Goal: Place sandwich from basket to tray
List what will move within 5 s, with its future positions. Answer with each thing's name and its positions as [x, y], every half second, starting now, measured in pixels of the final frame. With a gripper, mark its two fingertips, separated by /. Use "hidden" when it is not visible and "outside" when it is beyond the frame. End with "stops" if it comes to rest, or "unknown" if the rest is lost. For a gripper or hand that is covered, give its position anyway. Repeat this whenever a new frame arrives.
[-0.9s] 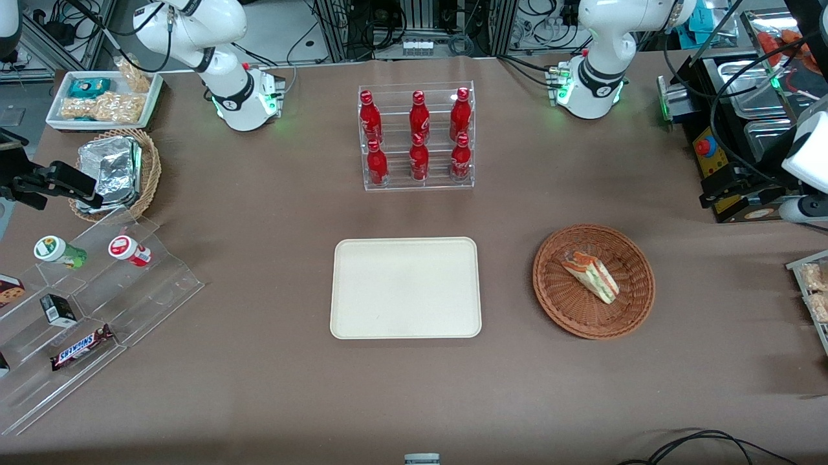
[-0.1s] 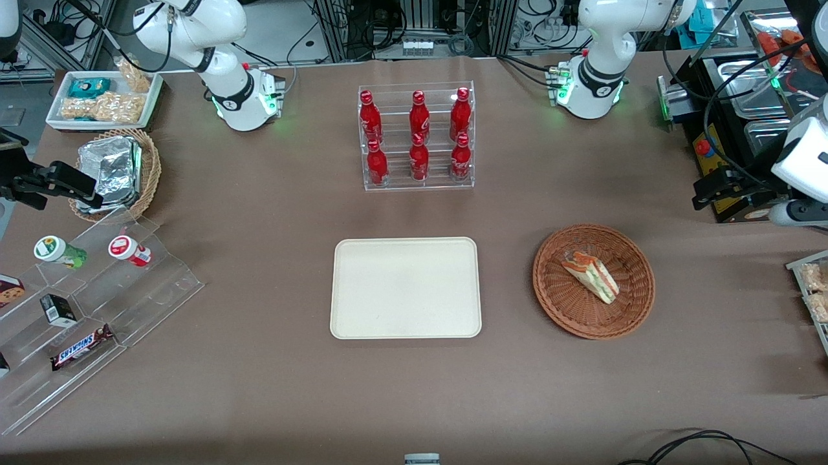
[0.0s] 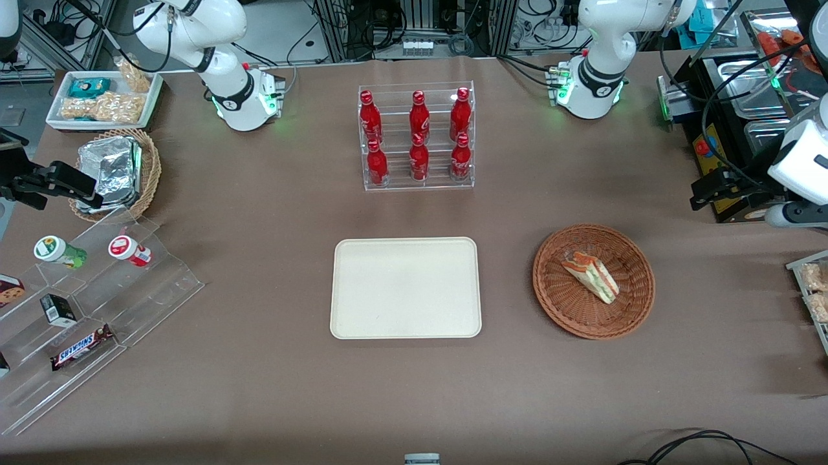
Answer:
wrapped triangular sandwich: [591, 276] [591, 276] [591, 276] [591, 276] [588, 275] [582, 272] [575, 268] [505, 280] [424, 287] [407, 289] [408, 290]
gripper: [694, 206]/[748, 203] [672, 210]/[723, 208] [622, 256]/[665, 249] [607, 284]/[634, 257] [591, 287]/[603, 255] [586, 278]/[593, 258] [591, 260]/[596, 255] [503, 265]/[508, 263] [423, 269]/[428, 268] [406, 272]/[411, 271] [406, 276]/[411, 275]

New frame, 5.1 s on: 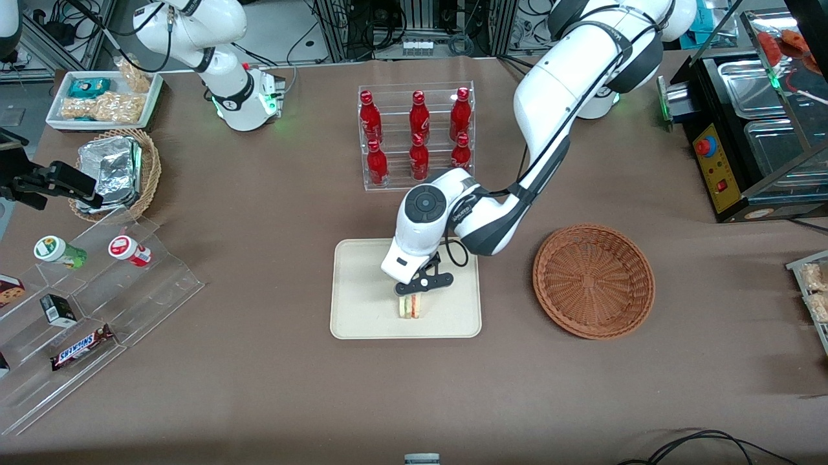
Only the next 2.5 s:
gripper: [407, 276]/[412, 275] [396, 281]/[416, 276] [410, 252]/[451, 240] [498, 251]/[537, 230] [586, 233]/[629, 217] [670, 200]/[721, 193]

